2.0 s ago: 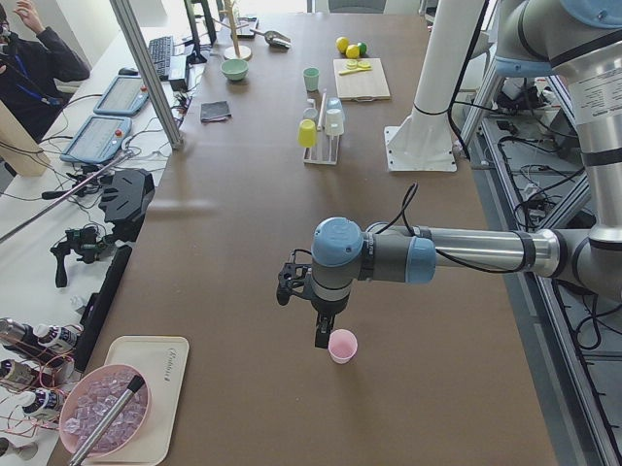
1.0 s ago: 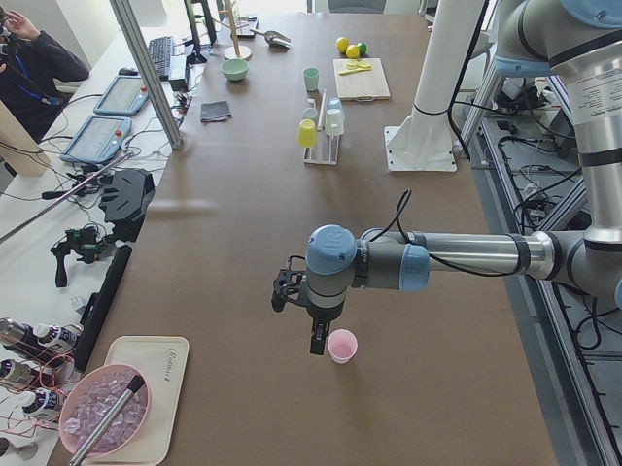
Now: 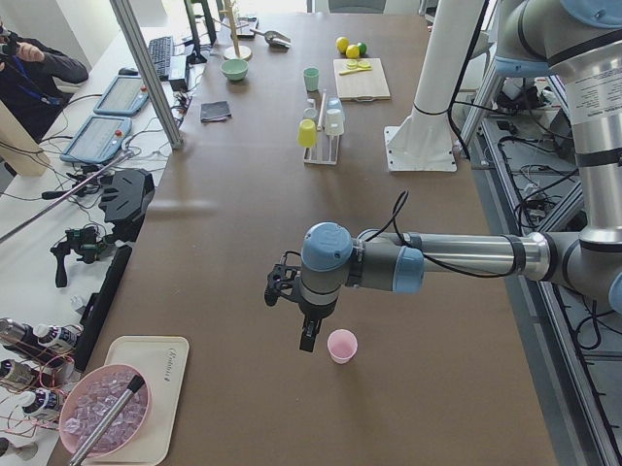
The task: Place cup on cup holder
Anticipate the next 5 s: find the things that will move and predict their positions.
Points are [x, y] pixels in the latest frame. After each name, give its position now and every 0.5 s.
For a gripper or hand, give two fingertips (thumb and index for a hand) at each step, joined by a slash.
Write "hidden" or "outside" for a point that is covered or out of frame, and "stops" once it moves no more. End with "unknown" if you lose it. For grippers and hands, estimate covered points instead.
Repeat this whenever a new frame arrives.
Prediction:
robot's left gripper: [308, 344]/[317, 310] [296, 335]/[310, 304] [279, 324]/[300, 302] [266, 316]/[293, 304] [277, 310]/[307, 303] [302, 311]/[333, 304] [312, 310]/[343, 304] [308, 323]/[339, 316] [312, 323]/[342, 317] [314, 328]/[345, 323] [321, 340]/[352, 335]
robot's right gripper: outside outside outside outside outside outside [294, 1]/outside [289, 13]/[285, 3] [285, 22]/[278, 12] [285, 34]/[277, 23] [291, 49]/[282, 38]

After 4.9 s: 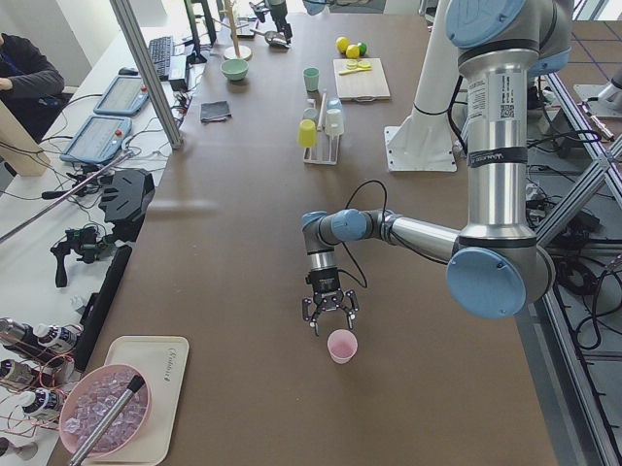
pink cup: [342, 347] [342, 347] [342, 347] [342, 347] [344, 350] [345, 352] [346, 353] [347, 354] [346, 352] [332, 330] [309, 292]
robot's left gripper: [319, 338]/[350, 332] [324, 344]/[354, 339] [325, 350]/[355, 344] [327, 357]/[358, 351] [330, 363]/[361, 357] [330, 364]/[361, 358] [331, 367]/[362, 361] [335, 369]/[360, 365] [334, 365]/[357, 361] [321, 344]/[344, 341] [291, 302]/[314, 301]
robot's right gripper: [290, 45]/[281, 35] [292, 58]/[283, 48] [293, 69]/[283, 58] [302, 74]/[291, 65] [302, 76]/[289, 66] [308, 76]/[296, 67] [311, 81]/[300, 73] [310, 84]/[296, 75] [310, 82]/[295, 76] [312, 80]/[297, 74] [315, 80]/[300, 75]

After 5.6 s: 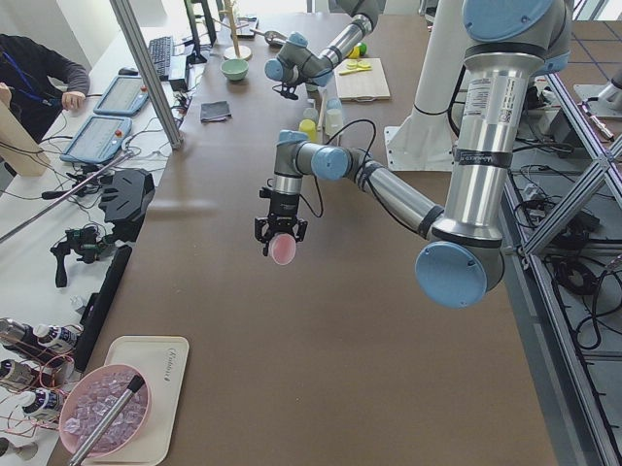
pink cup: [282, 249] [278, 232] [274, 212] [269, 188] [274, 159] [299, 133] [329, 121] [328, 117] [332, 125] [334, 130] [334, 133]
green cup: [311, 79] [311, 79] [311, 79] [311, 79] [310, 76] [305, 67] [290, 64] [280, 66] [270, 67] [265, 66] [264, 65]
human hand on the right: [73, 100]/[75, 107] [73, 100]/[75, 107] [73, 100]/[75, 107] [73, 100]/[75, 107] [73, 100]/[75, 107] [73, 100]/[75, 107] [73, 100]/[75, 107] [73, 100]/[75, 107] [47, 89]/[44, 96] outside outside
robot's left gripper: [267, 259]/[289, 259] [262, 236]/[282, 234] [257, 226]/[276, 220] [252, 200]/[270, 194] [255, 166]/[275, 164] [284, 136]/[304, 136] [323, 108]/[342, 106] [323, 92]/[341, 90] [327, 97]/[344, 98] [329, 106]/[346, 108] [328, 108]/[344, 110]
robot's right gripper: [318, 82]/[303, 77] [318, 81]/[303, 76] [319, 81]/[304, 76] [319, 80]/[305, 76] [317, 78]/[306, 74] [313, 68]/[301, 64] [300, 65]/[288, 60] [288, 69]/[277, 63] [277, 70]/[268, 65] [266, 70]/[256, 67] [264, 65]/[254, 62]

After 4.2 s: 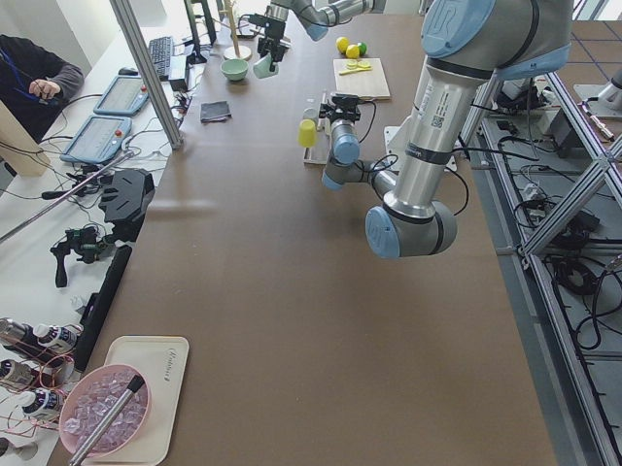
green cup: [265, 67] [264, 66] [264, 64] [276, 72] [292, 82] [300, 87] [305, 91] [307, 92] [307, 92] [308, 96] [309, 101]
robot's left gripper: [328, 101]/[345, 102] [328, 107]/[345, 109] [328, 110]/[344, 112] [329, 113]/[346, 115] [327, 114]/[348, 115] [326, 114]/[348, 116] [326, 110]/[348, 112] [315, 109]/[338, 109] [294, 119]/[317, 118] [277, 152]/[299, 148] [264, 195]/[285, 188]
robot's right gripper: [273, 71]/[263, 66] [264, 68]/[254, 64] [267, 65]/[257, 63] [282, 79]/[271, 77] [299, 84]/[286, 83] [310, 92]/[296, 90] [312, 94]/[298, 91] [312, 95]/[299, 91] [313, 94]/[299, 91] [318, 91]/[300, 87] [321, 86]/[302, 82]

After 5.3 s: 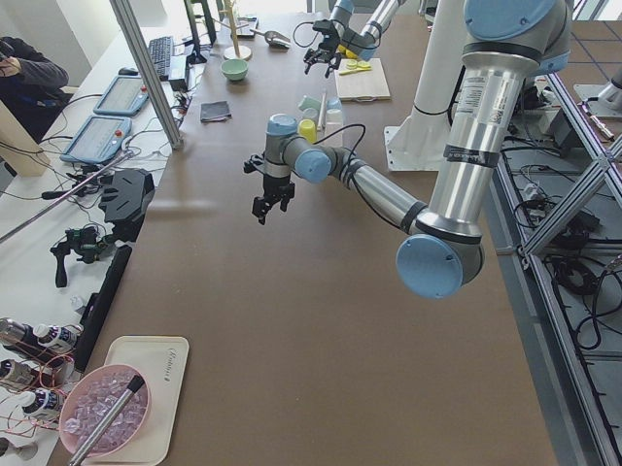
human hand on the right: [7, 59]/[1, 64] [8, 56]/[1, 61] [9, 52]/[1, 58] [11, 50]/[2, 56] [12, 56]/[3, 63] [12, 68]/[5, 76] [9, 66]/[2, 73] [6, 64]/[0, 70] stops
robot's left gripper: [262, 217]/[283, 207] [275, 276]/[289, 254] [298, 333]/[301, 301] [304, 347]/[303, 312] [300, 347]/[301, 312] [298, 352]/[307, 318] [303, 344]/[308, 309] [302, 343]/[305, 308] [299, 351]/[304, 316] stops
robot's right gripper: [324, 78]/[305, 74] [326, 61]/[308, 59] [324, 45]/[312, 43] [321, 37]/[315, 32] [318, 22]/[320, 14] [325, 9]/outside [327, 7]/outside [326, 8]/[330, 0] [325, 6]/outside [325, 2]/outside [327, 0]/outside

